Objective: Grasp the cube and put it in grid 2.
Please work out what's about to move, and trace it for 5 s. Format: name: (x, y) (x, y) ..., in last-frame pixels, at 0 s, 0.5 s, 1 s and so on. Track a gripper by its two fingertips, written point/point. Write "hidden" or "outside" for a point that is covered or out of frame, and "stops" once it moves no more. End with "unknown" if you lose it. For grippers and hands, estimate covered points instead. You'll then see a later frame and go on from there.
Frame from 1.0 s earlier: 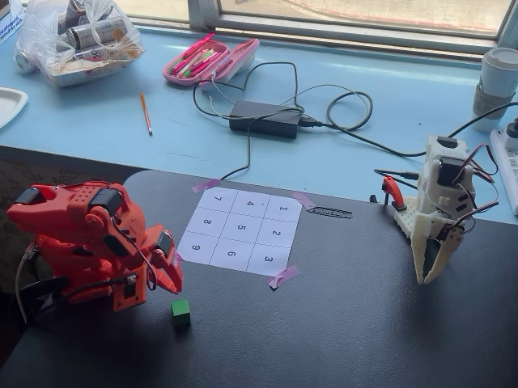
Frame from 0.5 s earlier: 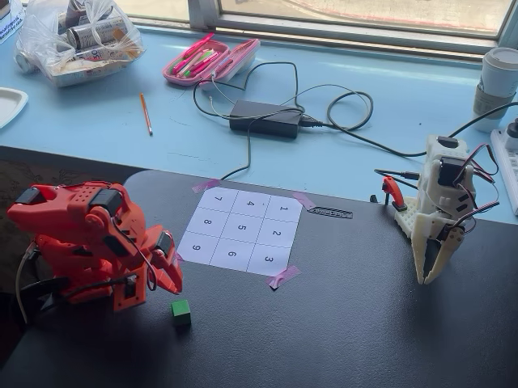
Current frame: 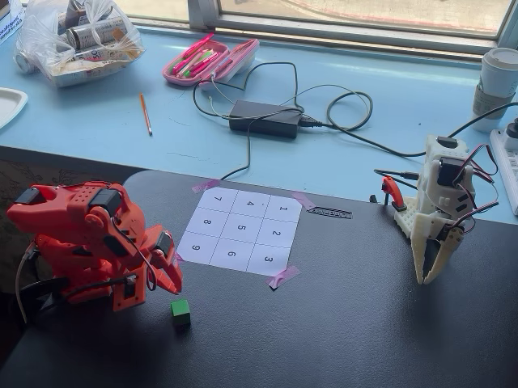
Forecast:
green cube: (180, 312) (180, 312) (180, 312) (180, 312) (180, 312) (180, 312) (180, 312) (176, 312) (181, 297) (221, 258) hidden
left red gripper: (176, 293)/(180, 292) (176, 293)/(180, 292) (176, 294)/(181, 292) (163, 293)/(188, 293) (167, 294)/(198, 297) (165, 303)/(200, 306) (164, 311)/(198, 313) (164, 314)/(186, 316) (172, 300)/(191, 304) (221, 251)/(239, 251) (252, 220)/(272, 218)

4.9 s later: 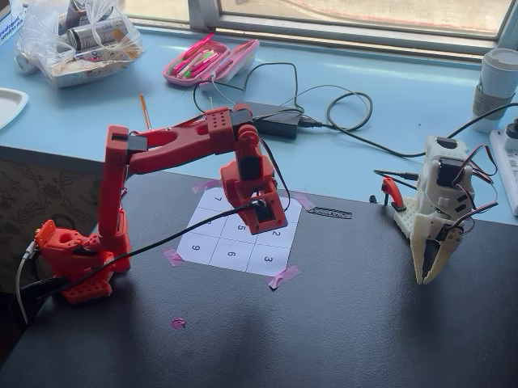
green cube: hidden (264, 210) (268, 222) (271, 229) stops
left red gripper: (252, 221)/(271, 220) (254, 213)/(274, 209) (258, 225)/(278, 221) (260, 232)/(282, 227) (247, 233)/(274, 227) (215, 235)/(250, 228) (184, 238)/(226, 229) (177, 254)/(208, 248) (176, 274)/(192, 271) (176, 290)/(180, 289) (176, 291)/(180, 290)

